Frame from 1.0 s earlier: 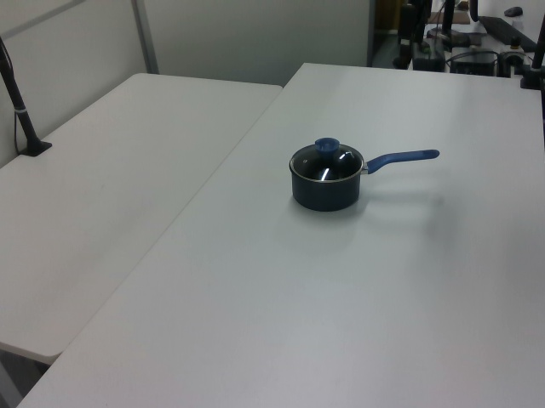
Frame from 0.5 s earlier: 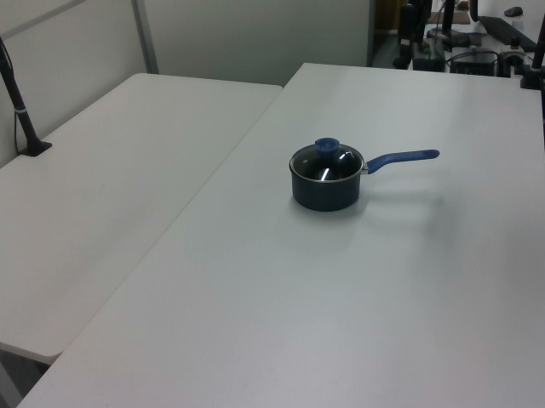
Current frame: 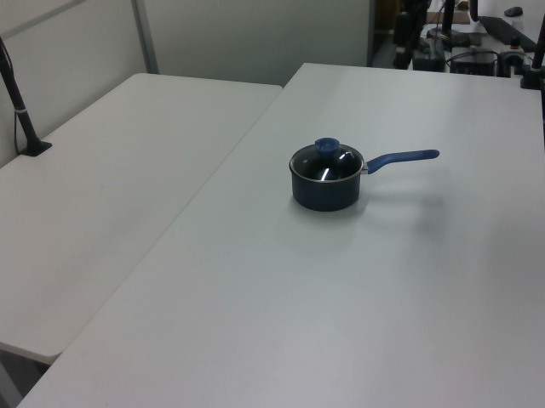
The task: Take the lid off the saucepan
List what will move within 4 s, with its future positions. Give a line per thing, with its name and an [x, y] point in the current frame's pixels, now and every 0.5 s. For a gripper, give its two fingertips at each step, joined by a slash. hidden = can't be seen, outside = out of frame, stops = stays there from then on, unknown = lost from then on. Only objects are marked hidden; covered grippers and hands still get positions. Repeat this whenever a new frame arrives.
glass lid with blue knob: [326, 160] [326, 160] [326, 160] [327, 157] [372, 136] [425, 159] [419, 216] [416, 224] [416, 224]
gripper: [414, 49]/[402, 62] [361, 98]/[331, 105] [338, 140]/[310, 152] [331, 149]/[312, 159] [363, 112]/[352, 121] [427, 169]/[424, 180] [415, 213]/[411, 224] [418, 168]/[405, 191] [420, 69]/[399, 86]

